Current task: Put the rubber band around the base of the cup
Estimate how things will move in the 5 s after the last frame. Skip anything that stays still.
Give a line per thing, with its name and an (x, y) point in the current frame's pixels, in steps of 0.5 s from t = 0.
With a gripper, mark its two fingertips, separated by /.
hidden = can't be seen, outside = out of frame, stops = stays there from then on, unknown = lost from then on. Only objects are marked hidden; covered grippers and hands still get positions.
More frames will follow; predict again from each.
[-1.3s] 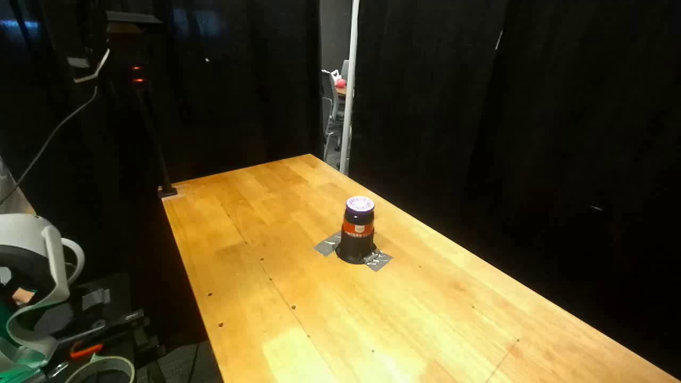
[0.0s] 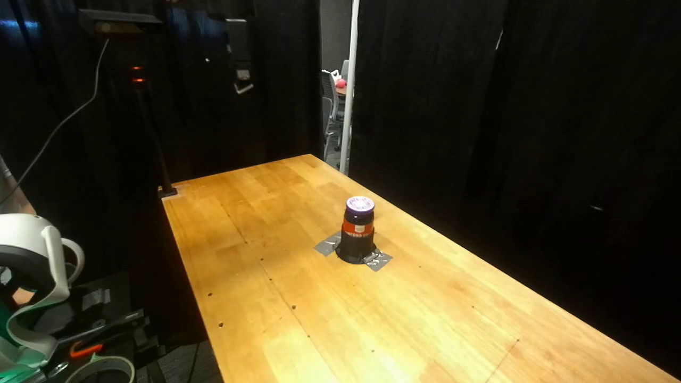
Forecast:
rubber band: (243, 87) (290, 124) (325, 155) (343, 176) (362, 195) (368, 202) (369, 202) (365, 204) (364, 207) (370, 211) (372, 214)
gripper: (251, 94)/(247, 91) (316, 138)/(302, 127) (335, 166)/(319, 152) (354, 186)/(338, 171) (373, 207)/(357, 189) (376, 212)/(362, 193) (375, 214)/(362, 195) (367, 221)/(354, 201) (369, 220)/(357, 200) (375, 223)/(365, 203) (380, 227)/(371, 206)

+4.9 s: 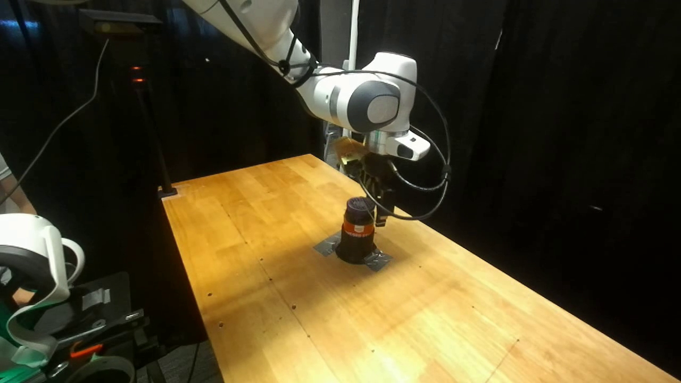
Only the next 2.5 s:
rubber band: (375, 214) (366, 213) (351, 214) (346, 218) (356, 218) (356, 218)
gripper: (380, 226)/(370, 205) (371, 225)/(361, 205) (353, 225)/(344, 205) (339, 229)/(332, 209) (325, 205)/(322, 198) (310, 196)/(310, 195)

